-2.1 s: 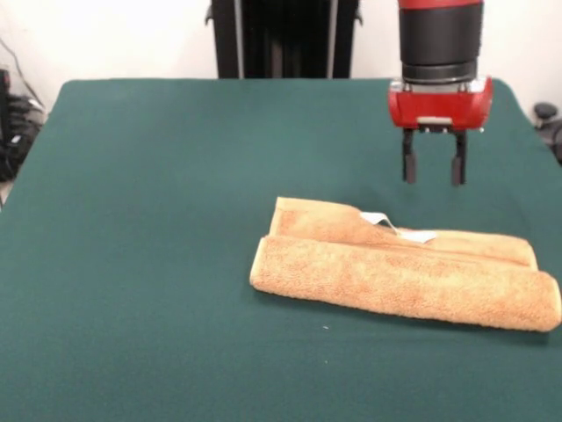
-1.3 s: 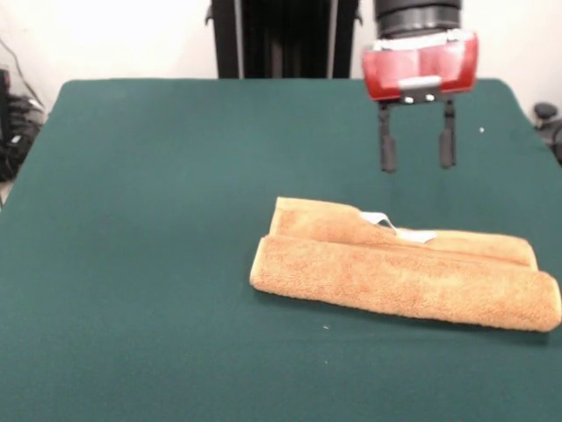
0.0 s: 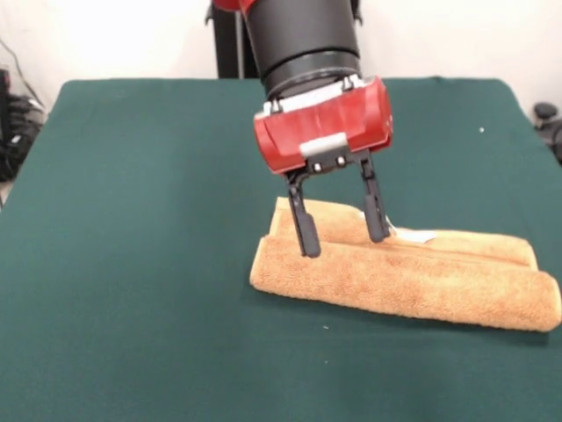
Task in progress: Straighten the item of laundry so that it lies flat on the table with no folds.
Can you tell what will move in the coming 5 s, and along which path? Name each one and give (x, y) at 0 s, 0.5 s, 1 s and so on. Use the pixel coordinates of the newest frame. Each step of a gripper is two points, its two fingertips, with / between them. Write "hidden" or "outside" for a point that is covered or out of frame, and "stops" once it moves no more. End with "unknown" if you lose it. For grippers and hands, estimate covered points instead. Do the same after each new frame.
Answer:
gripper: (374, 244)/(324, 256) (425, 255)/(380, 267) (504, 237)/(458, 251) (516, 219)/(472, 231) (503, 200)/(459, 211) (473, 173)/(426, 179) (431, 179)/(384, 183) (409, 198)/(366, 201) (418, 201)/(378, 204) (433, 200)/(398, 203) (490, 216)/(457, 219)

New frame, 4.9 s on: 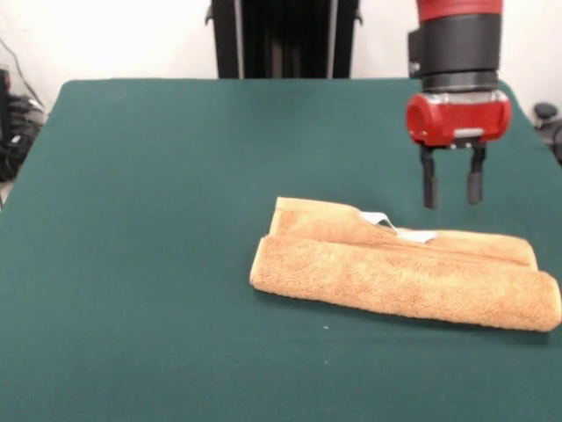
gripper: (474, 205)/(442, 208) (486, 235)/(449, 237) (412, 248)/(372, 247) (376, 252)/(339, 253) (344, 271)/(308, 275) (352, 271)/(316, 275) (425, 234)/(387, 235) (450, 210)/(408, 211) (317, 251)/(277, 250) (352, 257)/(313, 258) (388, 264)/(350, 266)

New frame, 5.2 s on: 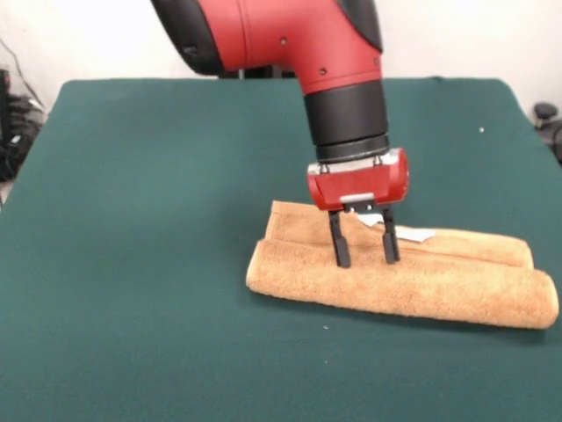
gripper: (388, 263)/(352, 266) (388, 268)/(354, 271) (388, 266)/(355, 270) (406, 245)/(373, 249) (439, 209)/(406, 215) (446, 207)/(415, 213) (448, 208)/(416, 213) (448, 208)/(417, 213) (451, 207)/(419, 212) (450, 200)/(418, 205) (409, 210)/(376, 212)

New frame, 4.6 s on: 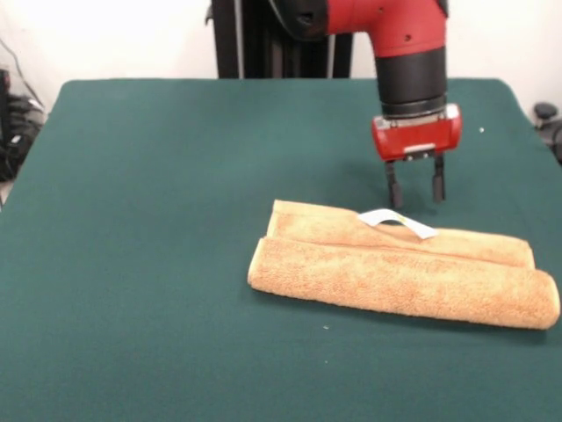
gripper: (434, 203)/(402, 207) (410, 213)/(376, 215) (406, 221)/(368, 220) (379, 225)/(341, 223) (326, 232)/(291, 231) (332, 236)/(297, 237) (362, 239)/(328, 243) (376, 240)/(342, 245) (416, 229)/(381, 233) (397, 232)/(361, 235) (354, 243)/(317, 244)

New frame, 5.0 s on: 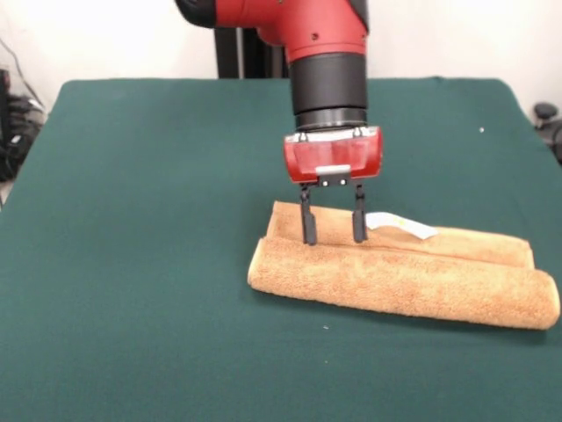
gripper: (354, 242)/(317, 244) (346, 240)/(308, 241) (338, 250)/(300, 254) (336, 262)/(300, 266) (355, 269)/(323, 274) (359, 271)/(328, 276) (370, 267)/(337, 272) (396, 257)/(363, 262) stops

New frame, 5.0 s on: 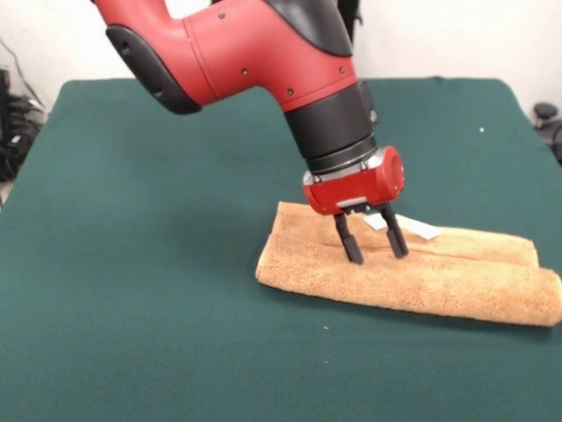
gripper: (399, 258)/(367, 262) (415, 254)/(379, 259) (430, 245)/(394, 251) (402, 249)/(366, 253) (388, 253)/(352, 256) (382, 254)/(346, 257) (376, 254)/(340, 258) (372, 259)/(336, 263) (362, 270)/(326, 274) stops

